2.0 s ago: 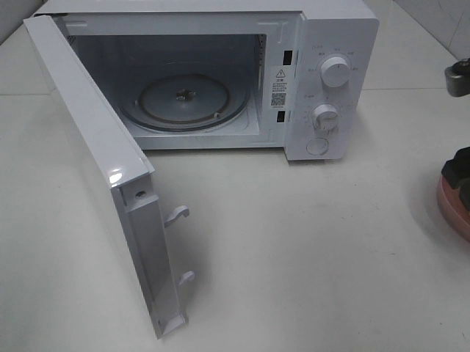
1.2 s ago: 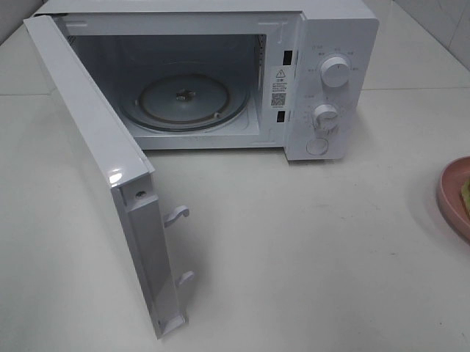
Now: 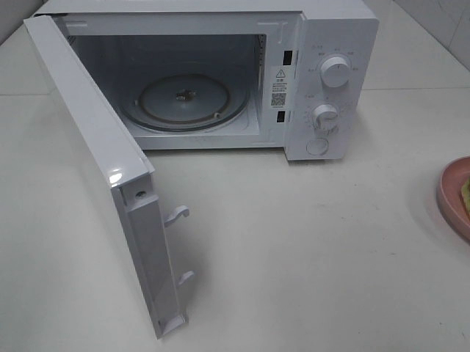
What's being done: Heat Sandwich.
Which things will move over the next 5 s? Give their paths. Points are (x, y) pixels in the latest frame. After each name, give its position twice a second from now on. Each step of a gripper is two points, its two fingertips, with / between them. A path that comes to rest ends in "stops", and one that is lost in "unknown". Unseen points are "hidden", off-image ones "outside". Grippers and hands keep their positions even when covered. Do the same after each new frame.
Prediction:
white microwave door: (103, 163) (103, 163) (103, 163) (103, 163) (103, 163) (103, 163) (103, 163) (103, 163) (103, 163) (109, 158) (138, 132)

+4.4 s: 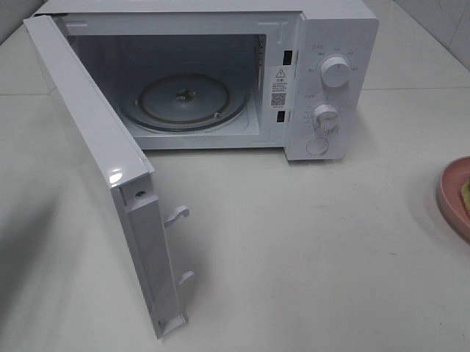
white microwave door: (103, 163) (132, 137) (161, 112) (174, 99) (175, 95) (175, 92) stops
left gripper: outside outside (147, 152)/(139, 118) (185, 141)/(172, 110) (242, 122)/(222, 93) (277, 113)/(255, 85) (298, 110)/(275, 82) (305, 107)/(283, 79) (302, 106)/(279, 79) (286, 111)/(262, 88) (240, 139)/(229, 117)

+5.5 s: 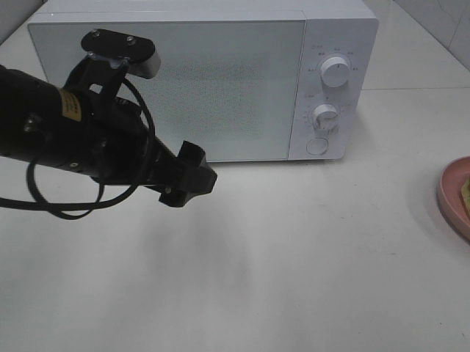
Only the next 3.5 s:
left gripper: (212, 182)/(201, 153) (112, 183)/(96, 141) outside outside outside outside outside outside

